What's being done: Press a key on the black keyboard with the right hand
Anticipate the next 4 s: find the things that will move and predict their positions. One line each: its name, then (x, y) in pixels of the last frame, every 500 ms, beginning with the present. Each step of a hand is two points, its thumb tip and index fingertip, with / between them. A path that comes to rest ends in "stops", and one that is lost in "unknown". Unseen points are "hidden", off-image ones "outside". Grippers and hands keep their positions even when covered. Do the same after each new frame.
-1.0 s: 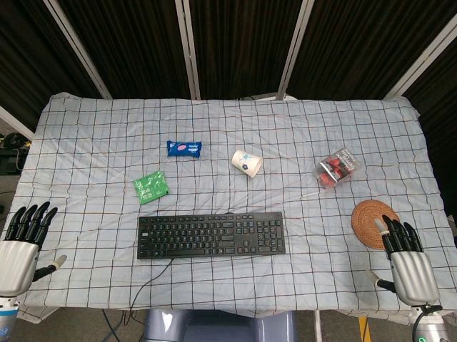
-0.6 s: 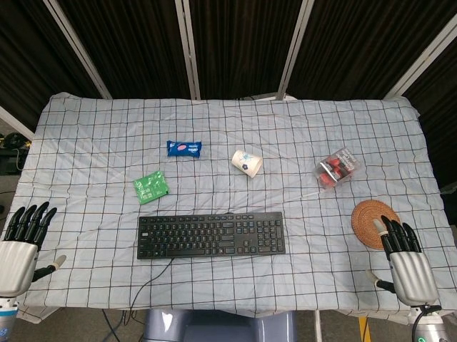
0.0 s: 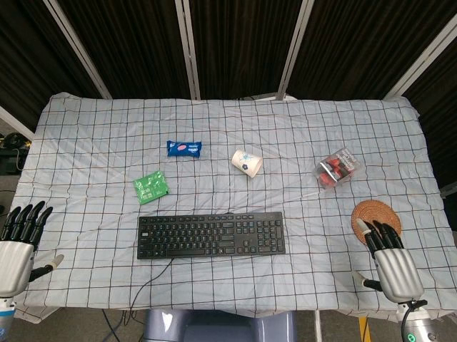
right robot hand: (355, 273)/(358, 219) (316, 260)/(308, 224) (278, 274)/(267, 242) (270, 274)/(259, 243) (271, 272)/(262, 241) (270, 270)/(262, 241) (268, 272)/(261, 244) (269, 268)/(262, 238) (272, 249)/(266, 215)

